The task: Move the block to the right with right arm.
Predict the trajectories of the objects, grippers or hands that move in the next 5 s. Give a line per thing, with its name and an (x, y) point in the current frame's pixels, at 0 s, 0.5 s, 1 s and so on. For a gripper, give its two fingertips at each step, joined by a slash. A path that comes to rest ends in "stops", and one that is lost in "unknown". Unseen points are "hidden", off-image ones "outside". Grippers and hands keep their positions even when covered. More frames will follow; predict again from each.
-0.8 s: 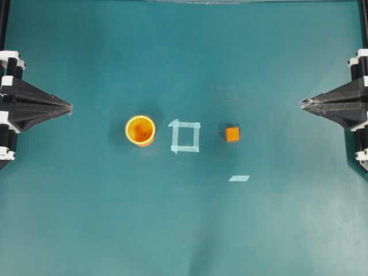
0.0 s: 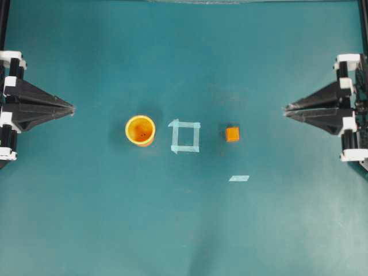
orange block: (232, 135) (232, 135) (232, 135) (232, 135) (232, 135) (232, 135) (232, 134) (232, 131) (237, 124) (249, 121) (271, 120)
robot's right gripper: (291, 126)/(289, 100) (267, 132)/(266, 93) (243, 136)/(243, 97) (228, 144)/(227, 109) (229, 149)/(228, 115) (231, 151)/(230, 119) (230, 148)/(230, 123) (227, 144)/(227, 118) (235, 140)/(234, 110) (244, 137)/(244, 106) (268, 137)/(268, 106)

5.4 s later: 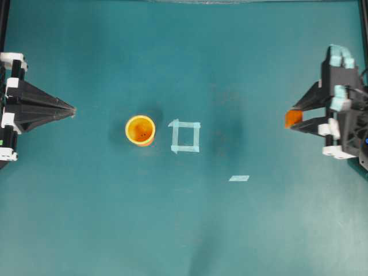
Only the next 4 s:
orange block: (293, 118) (321, 119) (346, 121) (359, 123) (366, 124) stops
robot's right gripper: (293, 135)/(294, 103) (321, 134)/(321, 102) (344, 136)/(344, 104) (361, 138)/(360, 106) outside outside outside outside outside

